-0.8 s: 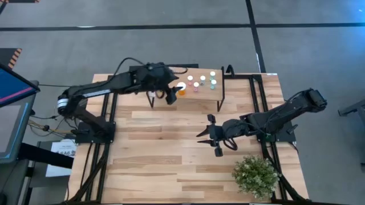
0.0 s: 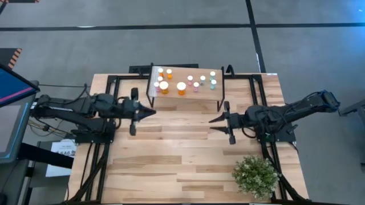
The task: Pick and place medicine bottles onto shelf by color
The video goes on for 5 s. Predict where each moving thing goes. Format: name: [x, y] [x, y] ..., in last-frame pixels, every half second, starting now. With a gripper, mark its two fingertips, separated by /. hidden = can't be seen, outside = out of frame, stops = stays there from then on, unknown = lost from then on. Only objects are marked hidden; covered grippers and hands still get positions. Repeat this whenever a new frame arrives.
robot's left gripper: [157, 111]/[157, 111] [146, 118]/[146, 118] [137, 120]/[137, 120] [141, 125]/[141, 125] stops
robot's right gripper: [209, 129]/[208, 123] [216, 123]/[215, 120] [222, 117]/[222, 117] [224, 120]/[224, 119] [223, 120]/[223, 120] [222, 122]/[222, 121] [223, 125]/[223, 124] stops

